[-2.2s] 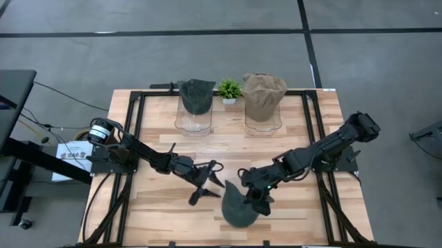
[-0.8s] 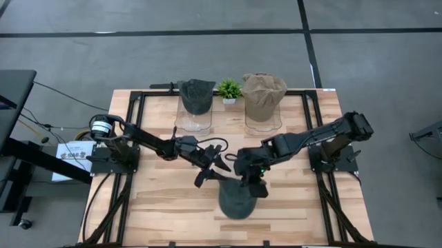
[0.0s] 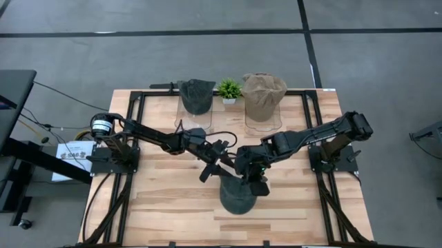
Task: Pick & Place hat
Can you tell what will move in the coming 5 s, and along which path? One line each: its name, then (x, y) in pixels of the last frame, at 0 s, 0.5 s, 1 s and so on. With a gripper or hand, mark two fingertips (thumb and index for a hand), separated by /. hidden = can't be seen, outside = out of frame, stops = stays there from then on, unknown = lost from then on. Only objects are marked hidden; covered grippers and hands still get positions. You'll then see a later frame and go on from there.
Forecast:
dark green baseball cap: (238, 193) (236, 189) (234, 178) (233, 177) (231, 179) (230, 183) (231, 185) (214, 187) (209, 176) (211, 169) (209, 172)
robot's left gripper: (236, 169)/(232, 176) (236, 169)/(232, 176) (236, 169)/(232, 176) (235, 172)/(231, 179) (233, 179)/(233, 179) (231, 181)/(231, 182) (229, 186)/(229, 186) (213, 183)/(213, 183) (203, 171)/(202, 172) (206, 166)/(206, 166) (206, 167)/(206, 167)
robot's right gripper: (242, 184)/(242, 183) (239, 178)/(239, 177) (235, 174)/(235, 173) (235, 174)/(234, 172) (234, 175)/(234, 172) (238, 178)/(237, 169) (250, 155)/(250, 146) (263, 150)/(264, 145) (246, 156)/(247, 152) (232, 166)/(233, 163) (227, 175)/(227, 171)

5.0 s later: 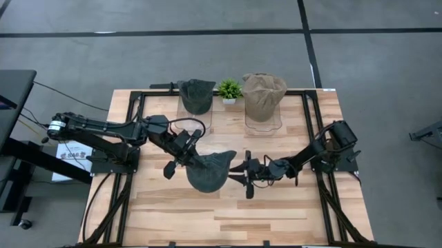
dark green baseball cap: (209, 172) (208, 176) (208, 175) (208, 173) (209, 173) (209, 172) (210, 175) (212, 178) (214, 182) (213, 185) (210, 187)
robot's left gripper: (206, 167)/(206, 167) (205, 168)/(205, 169) (205, 168)/(205, 168) (205, 168)/(205, 168) (205, 168)/(205, 168) (205, 168)/(205, 168) (205, 168)/(205, 168) (204, 170)/(203, 172) (199, 182)/(195, 187) stops
robot's right gripper: (227, 175)/(227, 171) (224, 181)/(224, 176) (224, 182)/(223, 171) (225, 184)/(224, 174) (220, 187)/(219, 177) (219, 187)/(218, 179) (215, 187)/(215, 186) (216, 188)/(215, 188) (218, 194)/(218, 193) (219, 195)/(218, 195) (216, 197)/(216, 197)

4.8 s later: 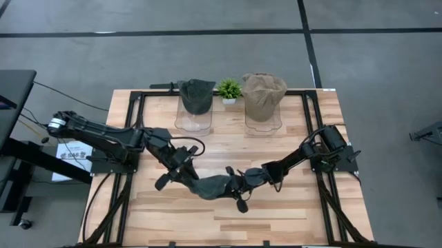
dark green baseball cap: (211, 187) (209, 188) (207, 189) (205, 191) (205, 189) (205, 187) (209, 170) (211, 161) (202, 138) (194, 115) (191, 97)
robot's left gripper: (199, 181)/(194, 186) (196, 186)/(192, 191) (195, 187)/(192, 190) (194, 189)/(193, 190) (194, 189)/(193, 190) (196, 183)/(195, 184) (202, 167)/(202, 168) (204, 157)/(203, 158) (200, 132)/(200, 133) (192, 111)/(192, 112) (187, 88)/(187, 90)
robot's right gripper: (217, 197)/(217, 197) (216, 197)/(216, 197) (216, 197)/(216, 197) (216, 199)/(215, 196) (218, 202)/(215, 193) (226, 201)/(223, 190) (239, 179)/(238, 168) (255, 157)/(257, 147) (262, 152)/(265, 142) (267, 150)/(270, 141) (266, 149)/(269, 139)

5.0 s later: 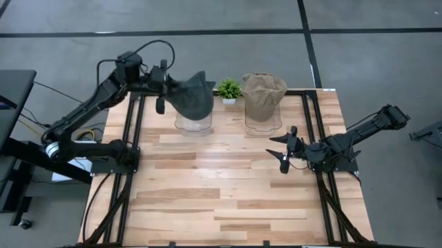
human hand: outside outside (144, 247)/(141, 242) (150, 247)/(147, 240) (157, 247)/(152, 239) (161, 246)/(153, 240) (162, 244)/(153, 240) (162, 243)/(153, 240) (162, 242)/(153, 240) (162, 242)/(153, 240) outside
robot's left gripper: (187, 88)/(187, 90) (188, 90)/(188, 91) (188, 89)/(188, 90) (193, 92)/(192, 93) (196, 91)/(195, 92) (196, 92)/(195, 93) (196, 92)/(195, 93) (195, 95)/(195, 96) (196, 94)/(195, 96) (196, 91)/(195, 96) (194, 87)/(193, 94)
robot's right gripper: (266, 149)/(269, 139) (265, 142)/(268, 132) (265, 129)/(270, 121) stops

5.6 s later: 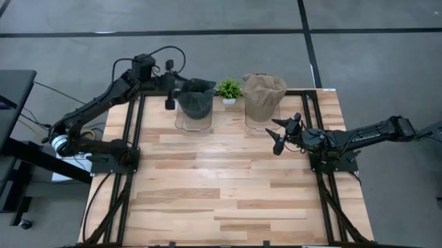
human hand: outside outside outside (156, 247)/(148, 245) (152, 247)/(145, 243) (146, 246)/(139, 242) outside outside outside outside outside
robot's left gripper: (191, 81)/(191, 89) (200, 108)/(199, 113) (198, 98)/(198, 98) (198, 96)/(198, 96) (194, 87)/(194, 87) (189, 80)/(189, 80) (184, 77)/(184, 77) (196, 96)/(196, 96) stops
robot's right gripper: (265, 128)/(271, 120) (266, 128)/(271, 120) (266, 128)/(271, 120) (266, 128)/(271, 120) (266, 128)/(271, 120) (266, 128)/(271, 119) (282, 100)/(292, 96) (286, 89)/(297, 87) (280, 86)/(290, 84) (276, 86)/(285, 84) (282, 78)/(292, 76)

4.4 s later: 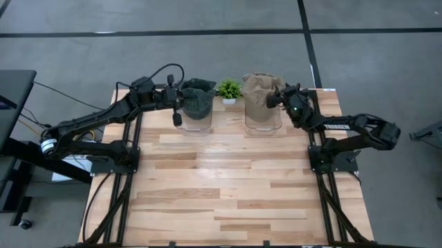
robot's left gripper: (197, 98)/(197, 98) (197, 98)/(197, 98) (199, 107)/(199, 107) (190, 134)/(190, 134) (171, 137)/(171, 137) (174, 143)/(174, 143) (172, 149)/(172, 149) (172, 147)/(172, 147) (176, 150)/(176, 150) stops
robot's right gripper: (276, 86)/(285, 83) (280, 79)/(290, 77) (270, 88)/(277, 82) (278, 113)/(281, 103) (284, 130)/(285, 119) (281, 141)/(280, 130) (282, 148)/(279, 137) (277, 146)/(277, 136) (276, 149)/(276, 139) stops

